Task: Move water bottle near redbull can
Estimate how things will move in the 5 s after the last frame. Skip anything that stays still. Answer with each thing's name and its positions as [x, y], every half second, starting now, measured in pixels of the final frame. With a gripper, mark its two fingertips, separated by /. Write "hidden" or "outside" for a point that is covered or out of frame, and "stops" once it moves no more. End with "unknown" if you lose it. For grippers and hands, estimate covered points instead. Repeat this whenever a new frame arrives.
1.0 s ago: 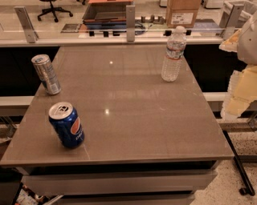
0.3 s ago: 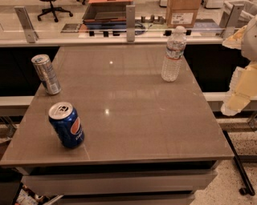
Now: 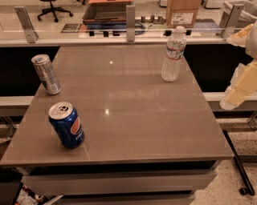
clear plastic water bottle: [173, 55] [173, 55] [173, 55] [173, 55] [173, 55] [173, 55] [173, 55] [174, 54] [173, 53] [170, 51] [157, 49]
robot gripper: [225, 106]/[228, 40] [212, 90]/[226, 30] [198, 76]/[221, 27] [186, 67]/[214, 29] [179, 64]/[206, 35] [173, 60]/[198, 38] [169, 56]/[188, 37] [168, 52]/[184, 39] [168, 50]/[181, 39] [164, 49]/[177, 38] [150, 47]/[163, 35]

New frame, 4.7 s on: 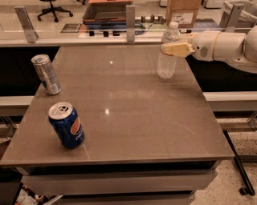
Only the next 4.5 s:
clear plastic water bottle: [169, 51] [151, 48] [133, 45] [114, 43] [93, 46] [83, 56] [78, 66] [76, 68] stops
robot gripper: [163, 48]/[176, 37] [144, 46]/[157, 34] [125, 43]/[138, 30] [105, 43]/[119, 28] [84, 46]/[99, 31] [73, 55]/[88, 39] [67, 65]/[82, 48] [65, 67]/[80, 50] stops

